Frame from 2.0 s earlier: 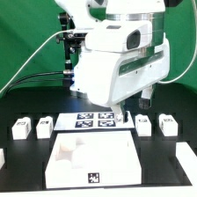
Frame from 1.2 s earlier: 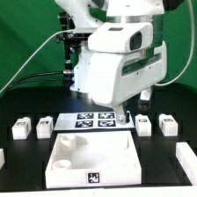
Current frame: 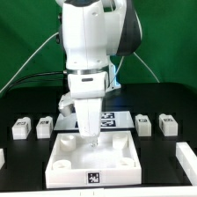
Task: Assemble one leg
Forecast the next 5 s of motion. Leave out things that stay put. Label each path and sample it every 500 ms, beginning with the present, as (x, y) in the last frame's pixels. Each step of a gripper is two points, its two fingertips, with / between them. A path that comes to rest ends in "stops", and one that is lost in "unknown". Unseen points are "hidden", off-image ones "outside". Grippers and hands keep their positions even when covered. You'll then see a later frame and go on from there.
white square tabletop: (94, 159) (94, 159) (93, 158) (100, 162) (124, 167) (139, 168) (144, 168) stops
gripper: (93, 147)/(93, 134) (92, 142)/(92, 139) (92, 141)/(92, 140) (94, 143)/(94, 142) (122, 150)/(122, 149) (130, 151)/(130, 150) (134, 150)/(134, 149) (135, 154)/(133, 146) (135, 158)/(132, 143) (135, 155)/(133, 141) (146, 130)/(155, 119)

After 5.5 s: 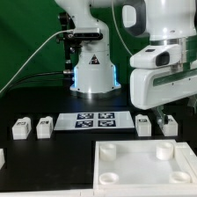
white table leg: (168, 125) (168, 125) (168, 125) (168, 125) (168, 125) (168, 125) (169, 125) (170, 124) (170, 124) (170, 121) (170, 109)
gripper: (166, 123)/(189, 116) (167, 121)/(195, 116) (162, 120)/(189, 116) (160, 119)/(188, 116) (160, 120)/(189, 118) (160, 124)/(187, 122) (160, 127)/(186, 125) (167, 126)/(179, 126) (167, 126)/(179, 126) (166, 122)/(179, 121) (165, 85)/(179, 83)

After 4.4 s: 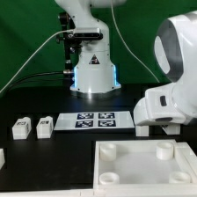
white table leg: (170, 124) (170, 111) (170, 99) (170, 99) (169, 108) (171, 119) (174, 130) (181, 144) (182, 149) (182, 152) (183, 156)
gripper: (166, 125)/(178, 124) (164, 94)/(178, 92) (167, 88)/(181, 86) (161, 75)/(178, 73) (159, 89)/(176, 87) (163, 106)/(181, 103) (164, 122)/(182, 119) (171, 133)/(189, 130) (172, 136)/(190, 133) (170, 140)/(189, 137) (173, 145)/(191, 143)

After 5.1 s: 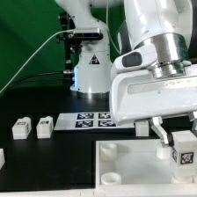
gripper: (173, 146)/(191, 143) (170, 147)/(193, 143) (161, 148)/outside (161, 148)/outside (169, 150)/outside (163, 145)/outside (158, 146)/outside (164, 148)/(193, 142) (169, 146)/(189, 145) (168, 145)/(182, 151) (178, 141)/(184, 150)

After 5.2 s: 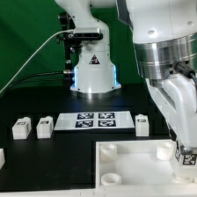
white table leg: (187, 156) (188, 156) (188, 156) (184, 156) (181, 155) (182, 155) (184, 156) (185, 156) (185, 156) (185, 156) (183, 157)
gripper: (177, 141)/(184, 151) (171, 139)/outside (163, 145)/outside (171, 149)/(194, 150) (176, 146)/(192, 152) (185, 148)/(189, 157) (193, 150)/(193, 160) (183, 145)/(195, 164) (173, 144)/outside (165, 152)/outside (176, 153)/(195, 155)

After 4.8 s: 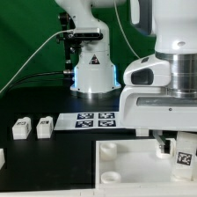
white table leg: (185, 156) (181, 157) (180, 157) (183, 158) (183, 158) (183, 158) (183, 158) (181, 158) (181, 158) (182, 159) (183, 159)
gripper: (170, 153)/outside (174, 153)/(192, 157) (181, 154)/(189, 160) (188, 154)/(191, 163) (184, 151)/(195, 166) (173, 153)/outside (162, 151)/outside (174, 150)/(193, 152) (180, 149)/(190, 156) (183, 148)/(192, 160) (170, 147)/outside

